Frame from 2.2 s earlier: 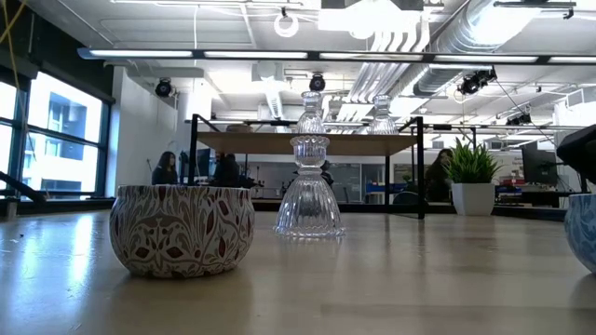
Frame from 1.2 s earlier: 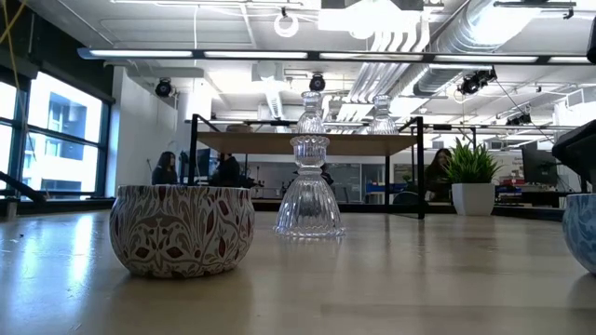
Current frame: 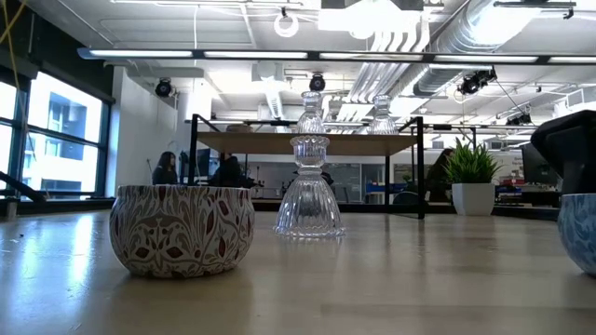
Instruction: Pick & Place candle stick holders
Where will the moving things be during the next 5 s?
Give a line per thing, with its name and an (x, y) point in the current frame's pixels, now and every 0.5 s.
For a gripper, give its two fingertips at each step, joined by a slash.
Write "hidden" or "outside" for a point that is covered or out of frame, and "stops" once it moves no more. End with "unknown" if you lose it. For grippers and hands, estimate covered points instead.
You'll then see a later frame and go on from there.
blue patterned bowl-shaped candle holder: (583, 234) (581, 234) (580, 234) (580, 234) (580, 234) (575, 229) (553, 207) hidden hidden hidden hidden
robot's left gripper: outside outside outside outside outside outside outside outside outside (333, 6)/outside outside
robot's right gripper: outside/(568, 230) outside/(552, 223) outside/(564, 245) outside/(555, 246) outside/(577, 248) outside/(573, 246) (589, 183)/(486, 198) outside/(401, 27) outside outside outside

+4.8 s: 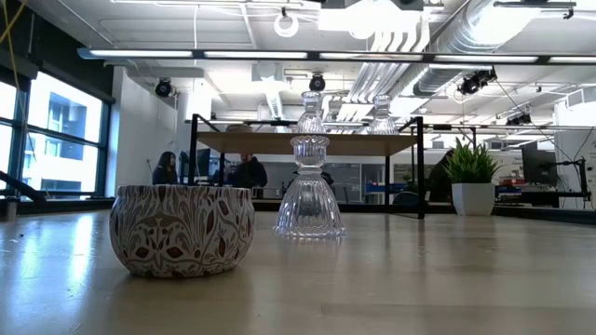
blue patterned bowl-shaped candle holder: hidden hidden hidden (359, 0) (359, 0) (365, 1) (373, 2) (377, 3) (376, 3) (375, 3) hidden

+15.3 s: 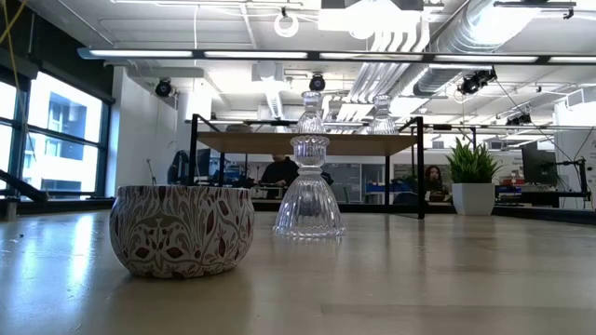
blue patterned bowl-shaped candle holder: hidden (264, 2) (234, 21) (229, 72) (230, 101) (232, 117) (232, 122) (233, 122) stops
robot's left gripper: outside outside (245, 21)/(251, 34) (239, 73)/(242, 83) (244, 103)/(248, 113) (243, 120)/(246, 130) (242, 127)/(245, 136) (246, 128)/(249, 137) stops

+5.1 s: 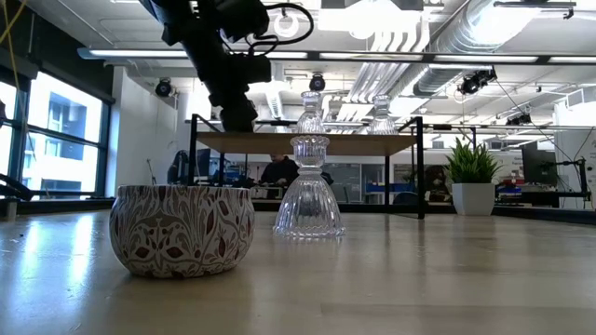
robot's left gripper: (248, 130)/(252, 139) (248, 129)/(252, 138) (245, 123)/(252, 139) (255, 112)/(264, 126) (269, 91)/(277, 103) (250, 68)/(240, 56) (233, 27)/outside (262, 16)/outside (263, 81)/(260, 49) (271, 97)/(278, 83) (292, 132)/(298, 121)

